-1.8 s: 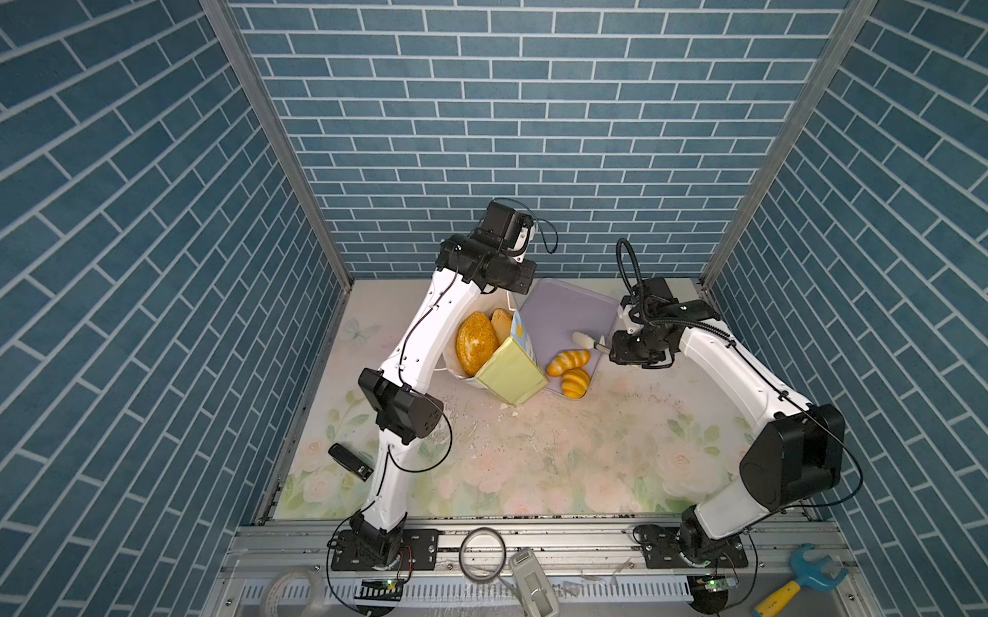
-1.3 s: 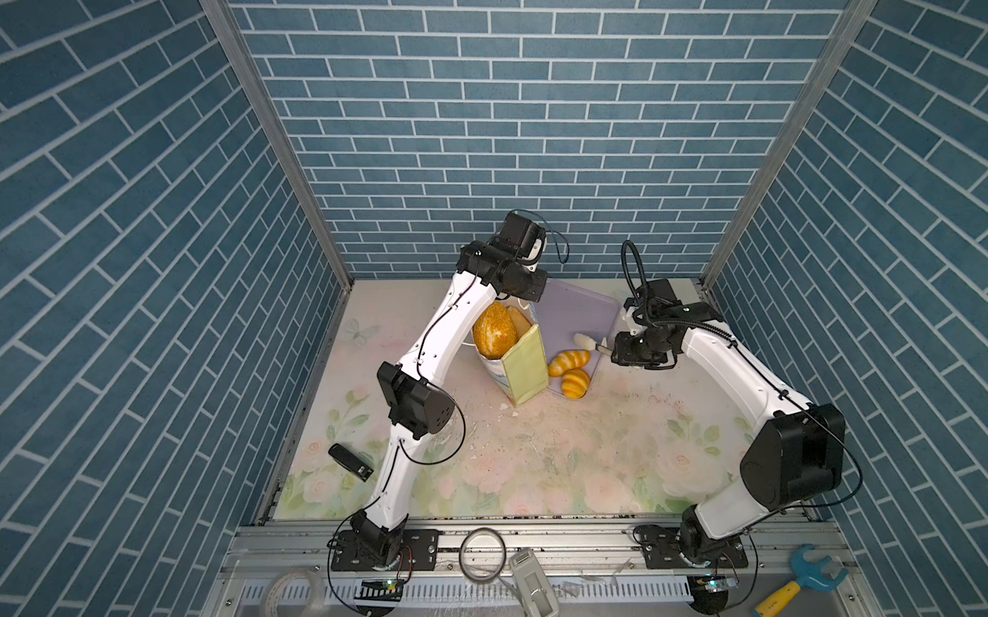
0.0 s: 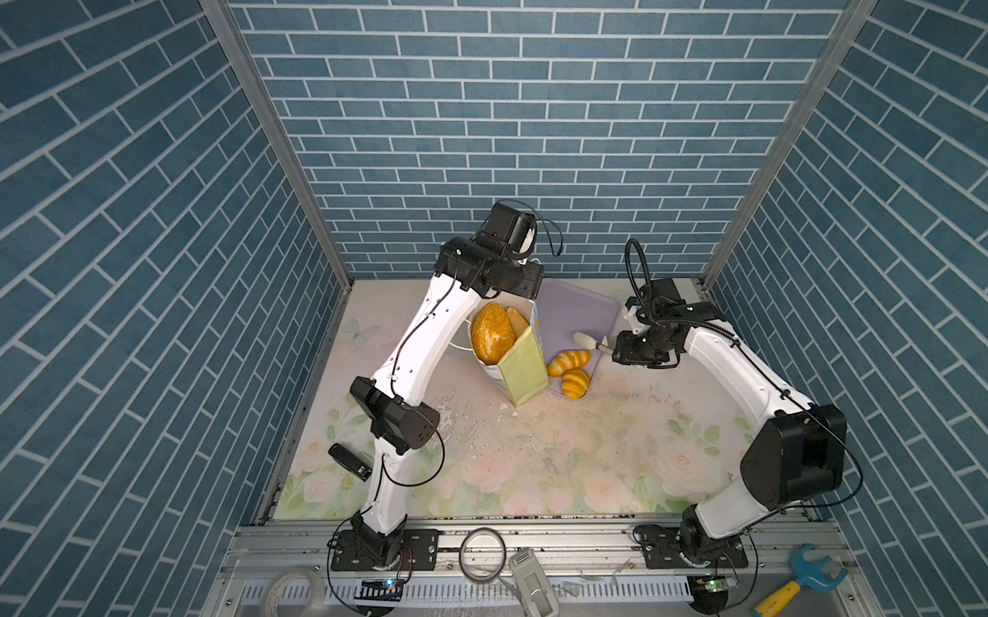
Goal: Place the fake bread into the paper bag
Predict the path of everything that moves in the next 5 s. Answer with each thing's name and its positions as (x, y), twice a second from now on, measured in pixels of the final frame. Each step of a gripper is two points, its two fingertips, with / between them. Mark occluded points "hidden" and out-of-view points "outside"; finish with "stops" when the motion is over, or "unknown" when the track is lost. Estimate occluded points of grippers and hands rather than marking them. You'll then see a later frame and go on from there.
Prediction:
paper bag: (508, 339) (508, 338) (508, 338) (503, 338) (469, 355) (459, 359) stops
large golden loaf: (492, 333) (492, 335) (492, 333) (486, 335) (459, 348) (448, 352) stops
white-tipped tongs: (610, 347) (610, 340) (608, 336) (608, 336) (605, 337) (599, 346) (586, 351) (576, 341) (581, 357) (569, 350) (570, 351)
robot's left gripper: (511, 274)/(537, 282) (448, 276)/(485, 285) (429, 334)/(461, 332) (434, 317)/(434, 317) (406, 319)/(406, 319) (400, 323)/(400, 323) (403, 327)/(403, 327) stops
robot's right gripper: (615, 358)/(631, 359) (615, 352)/(631, 352) (615, 348)/(631, 348) (614, 348)/(630, 348) (611, 348)/(626, 348) (602, 356)/(617, 355) (591, 370)/(607, 369) (578, 344)/(594, 342) (583, 368)/(600, 364) (569, 360)/(583, 356) (576, 367)/(587, 363)

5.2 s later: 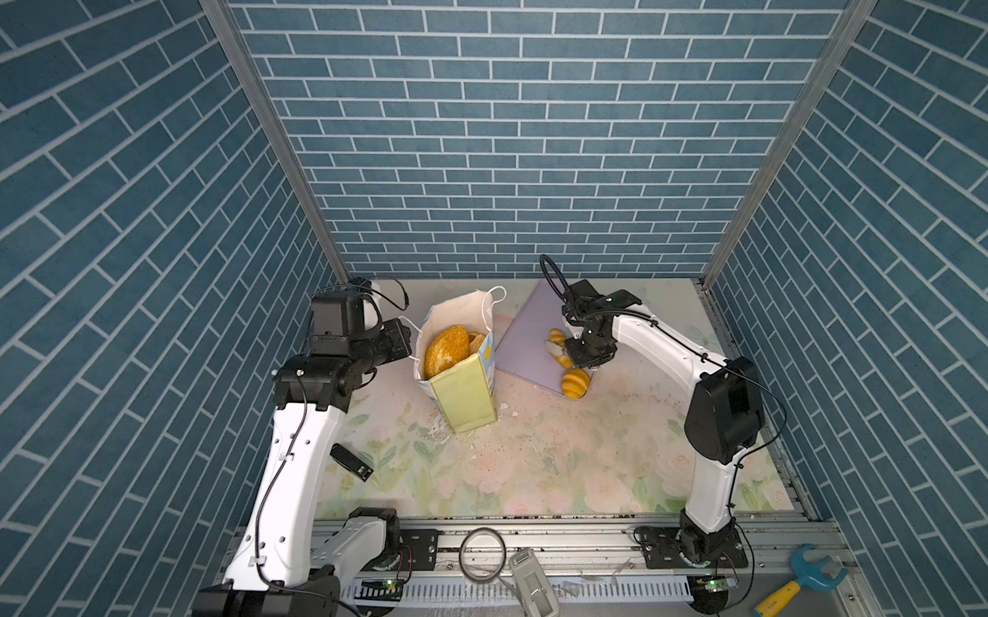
fake croissant: (560, 349) (560, 307) (513, 236) (460, 290) (462, 323) (473, 332) stops
round striped bun: (574, 383) (574, 383) (574, 383) (574, 383) (574, 383) (574, 383) (574, 383) (574, 383) (574, 383) (573, 383) (564, 323)
white-tipped tongs: (574, 355) (582, 316) (544, 261) (487, 308) (468, 343) (480, 331) (564, 330) (582, 360) (577, 378) (577, 376) (577, 329)
robot's right gripper: (576, 364)/(587, 359) (583, 329)/(594, 326) (557, 276)/(569, 270) (494, 327)/(505, 317) (490, 355)/(504, 340) (493, 345)/(510, 329) (589, 320)/(610, 313) (590, 383)/(610, 378) (579, 391)/(597, 387) (580, 394)/(594, 392) (581, 350)/(595, 348)

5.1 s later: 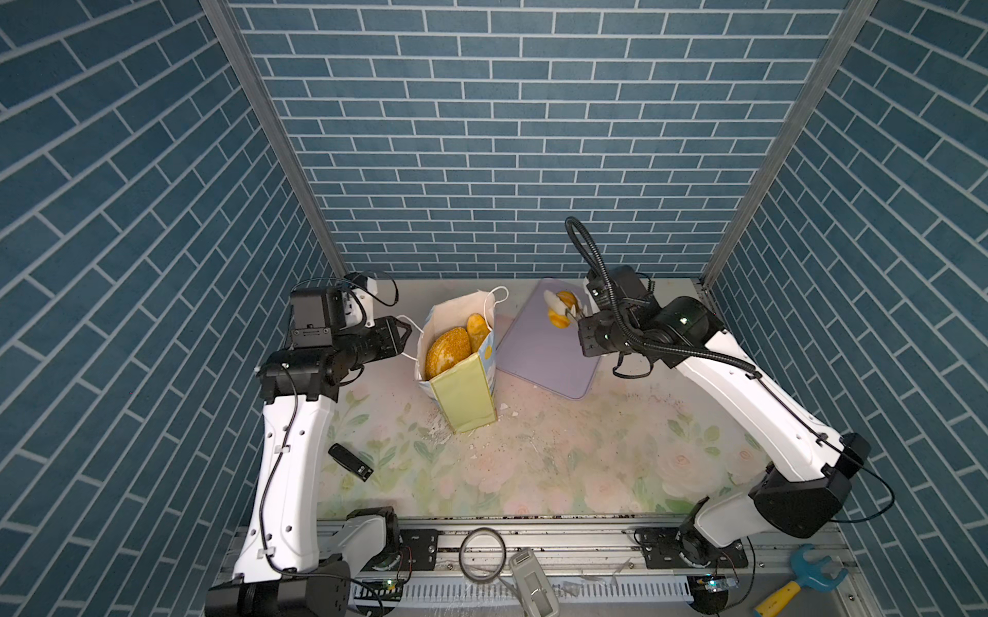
round striped bun: (562, 308) (489, 273) (458, 310) hidden hidden hidden hidden hidden hidden hidden hidden
white-tipped tongs: (577, 318) (513, 292) (479, 325) (471, 339) (522, 329) (650, 321) (634, 366) (631, 379) stops
robot's left gripper: (398, 331)/(410, 328) (410, 334)/(410, 334) (409, 332)/(409, 332) (409, 332)/(409, 332) (394, 329)/(409, 325) (335, 321)/(367, 315) (342, 330)/(372, 323) (328, 339)/(360, 330) (330, 389)/(359, 378) (379, 385)/(411, 381) (383, 367)/(415, 365)
robot's right gripper: (580, 335)/(594, 332) (530, 312)/(543, 302) (491, 341)/(503, 330) (493, 358)/(508, 341) (511, 312)/(529, 297) (648, 331)/(668, 329) (636, 385)/(655, 385) (628, 397)/(666, 399) (656, 366)/(697, 370) (654, 379)/(691, 383) (655, 362)/(692, 366)

